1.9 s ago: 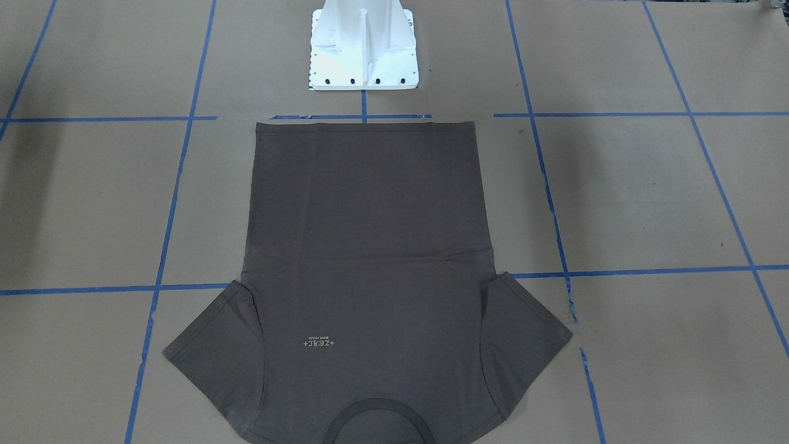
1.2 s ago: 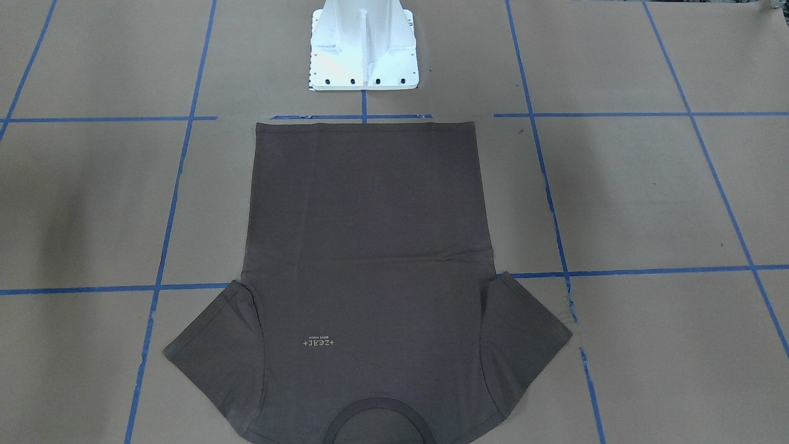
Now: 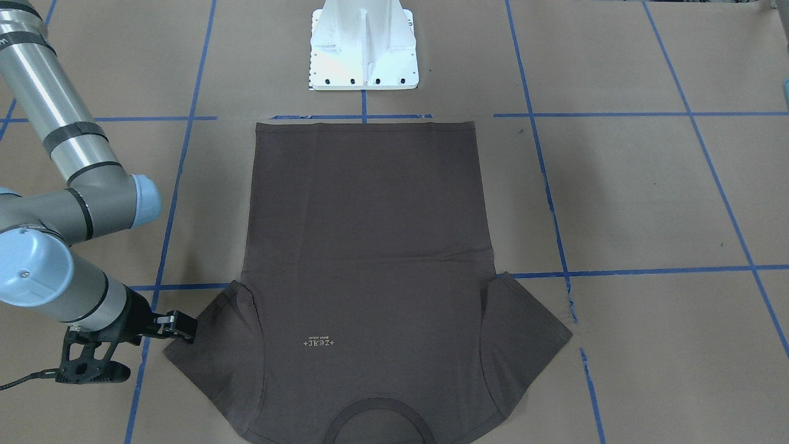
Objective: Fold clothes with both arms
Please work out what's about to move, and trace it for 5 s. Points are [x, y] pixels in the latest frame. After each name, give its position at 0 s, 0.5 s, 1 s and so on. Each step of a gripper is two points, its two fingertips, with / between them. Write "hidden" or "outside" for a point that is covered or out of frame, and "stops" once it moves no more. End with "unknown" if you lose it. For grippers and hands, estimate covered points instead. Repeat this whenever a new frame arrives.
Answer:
robot's left gripper: outside outside outside outside outside outside outside outside [762, 275]/[707, 264] [626, 298]/[579, 295] [584, 324]/[540, 325]
robot's right gripper: [194, 340]/[146, 342] [194, 344]/[147, 345] [196, 343]/[152, 345] [189, 344]/[160, 345] [180, 347]/[180, 347] [220, 356]/[219, 356] [293, 352]/[292, 352] [317, 344]/[287, 352] [289, 316]/[236, 323] [189, 256]/[135, 263] [172, 247]/[117, 256]

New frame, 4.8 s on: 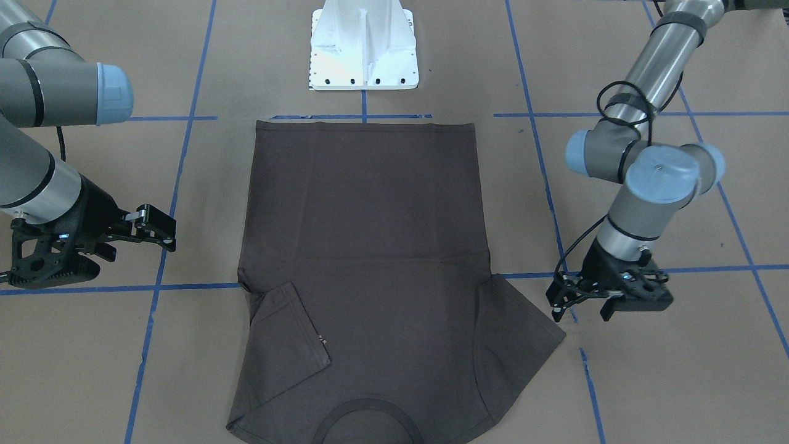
robot's left gripper: [596, 322]/[551, 323] [572, 325]/[530, 328] [574, 329]/[535, 332] [570, 334]/[544, 336] [558, 337]/[548, 337] [545, 342]/[544, 342] [488, 332]/[487, 332] [436, 325]/[434, 325] [434, 324]/[409, 328] [465, 293]/[418, 295] [508, 243]/[458, 239]
robot's right gripper: [172, 246]/[117, 256] [174, 247]/[119, 256] [178, 247]/[123, 256] [179, 247]/[125, 256] [179, 247]/[124, 257] [177, 249]/[122, 258] [174, 249]/[119, 259] [166, 250]/[111, 259] [167, 250]/[111, 259] [177, 211]/[125, 216] [233, 149]/[191, 149]

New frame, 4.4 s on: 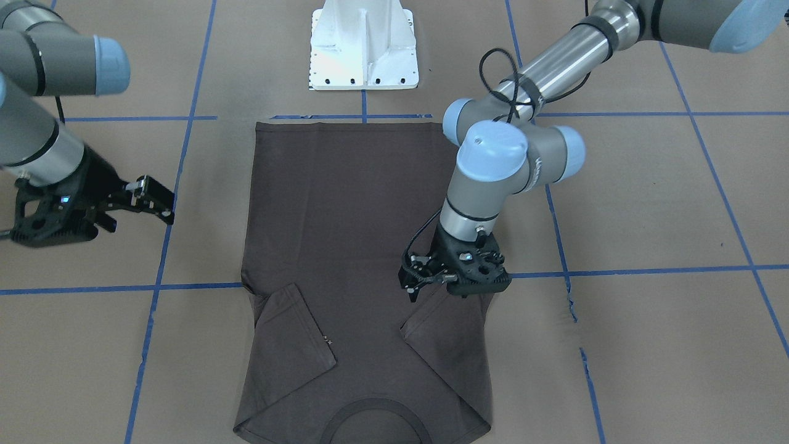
robot's left gripper: [458, 300]/[412, 303] [504, 247]/[455, 244] [517, 229]/[466, 223] [519, 227]/[467, 220] [520, 227]/[468, 221] [523, 228]/[470, 222] [523, 228]/[471, 222] [524, 227]/[472, 222] [525, 181]/[482, 182] [480, 136]/[448, 146] [487, 125]/[458, 138]
robot's right gripper: [172, 221]/[119, 228] [227, 154]/[184, 154] [261, 129]/[222, 129] [274, 132]/[238, 131] [276, 134]/[245, 133] [275, 132]/[246, 132] [267, 130]/[256, 130] [265, 125]/[264, 125] [267, 115]/[266, 115] stops

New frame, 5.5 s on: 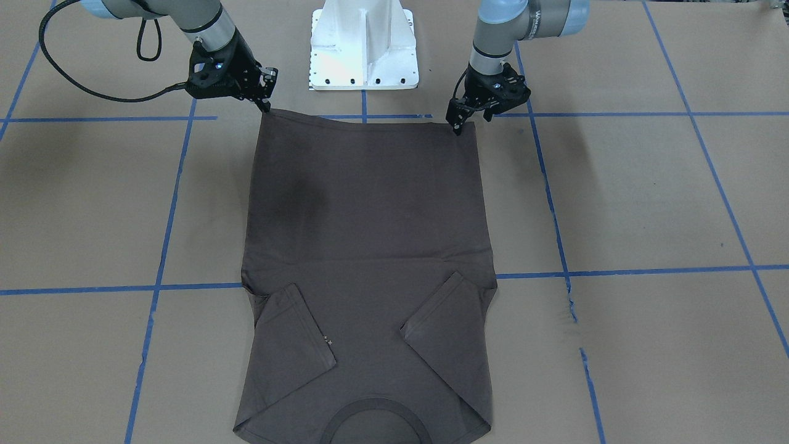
dark brown T-shirt: [369, 284] [369, 283] [369, 282] [369, 281] [368, 269] [366, 241] [364, 214] [365, 237] [367, 267] [367, 274] [367, 280]
robot's left gripper: [484, 124]/[457, 136] [479, 125]/[458, 134] [474, 126]/[461, 132] [467, 128]/[466, 128] [463, 104]/[462, 104] [450, 49]/[449, 49] [451, 50]/[450, 50] [473, 104]/[471, 104] [491, 180]/[490, 180] [513, 261]/[512, 261] [521, 300]/[520, 301]
robot's right gripper: [267, 110]/[267, 111] [267, 110]/[266, 110] [266, 111]/[265, 111] [265, 111]/[264, 111] [259, 93]/[258, 94] [253, 49]/[252, 49] [254, 68]/[253, 68] [237, 142]/[236, 143] [227, 226]/[226, 226] [223, 292]/[222, 292] [225, 326]/[224, 326]

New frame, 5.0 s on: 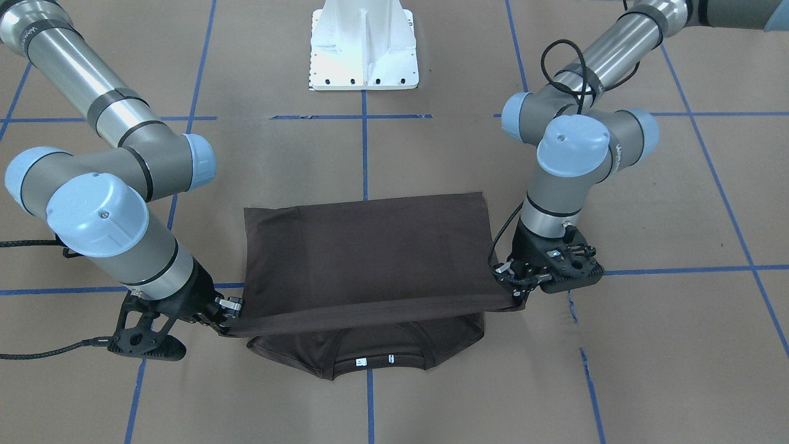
dark brown T-shirt: [367, 280] [368, 280] [369, 281] [370, 281] [370, 281] [370, 281] [364, 273] [331, 228] [311, 198] [303, 184] [296, 169]
robot's left gripper: [522, 300]/[520, 300] [508, 314]/[507, 314] [519, 313]/[491, 320] [524, 306]/[477, 317] [519, 298]/[471, 309] [518, 297]/[471, 308] [518, 297]/[470, 307] [516, 295]/[468, 305] [510, 287]/[463, 296] [477, 235]/[435, 242] [441, 173]/[410, 184]
robot's right gripper: [224, 326]/[223, 326] [233, 330]/[232, 330] [252, 323]/[223, 322] [260, 254]/[217, 256] [264, 218]/[224, 220] [268, 211]/[243, 214] [254, 212]/[253, 212] [243, 148]/[243, 148] [245, 68]/[244, 68] [251, 72]/[226, 75] [246, 99]/[209, 105]

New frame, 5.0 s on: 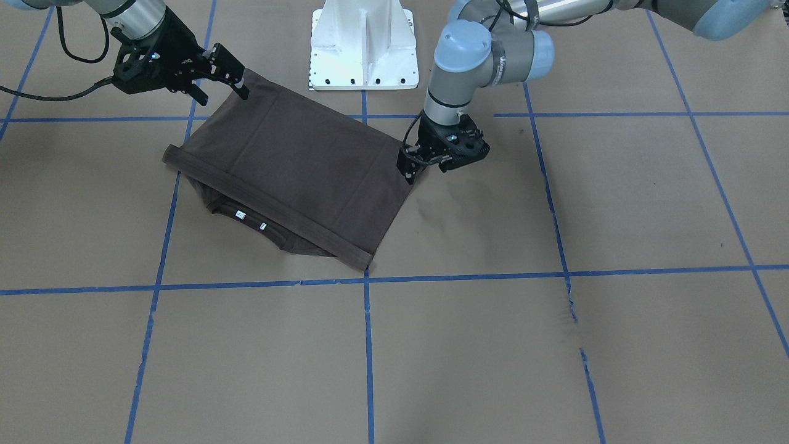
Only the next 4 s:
dark brown T-shirt: [296, 169] [297, 169] [299, 169] [301, 169] [322, 183] [344, 197] [360, 212] [367, 229] [375, 246]
robot's left gripper: [441, 174]/[410, 185] [437, 151]/[408, 163] [433, 151]/[409, 162] [421, 158]/[419, 159] [427, 167]/[426, 167] [467, 213]/[466, 214] [481, 290]/[480, 290] [456, 344]/[452, 345] [500, 364]/[470, 373]
robot's right gripper: [246, 98]/[209, 104] [245, 110]/[208, 116] [244, 113]/[206, 118] [243, 114]/[205, 119] [242, 114]/[204, 119] [241, 115]/[203, 120] [241, 116]/[204, 121] [241, 120]/[204, 124] [240, 126]/[202, 129]

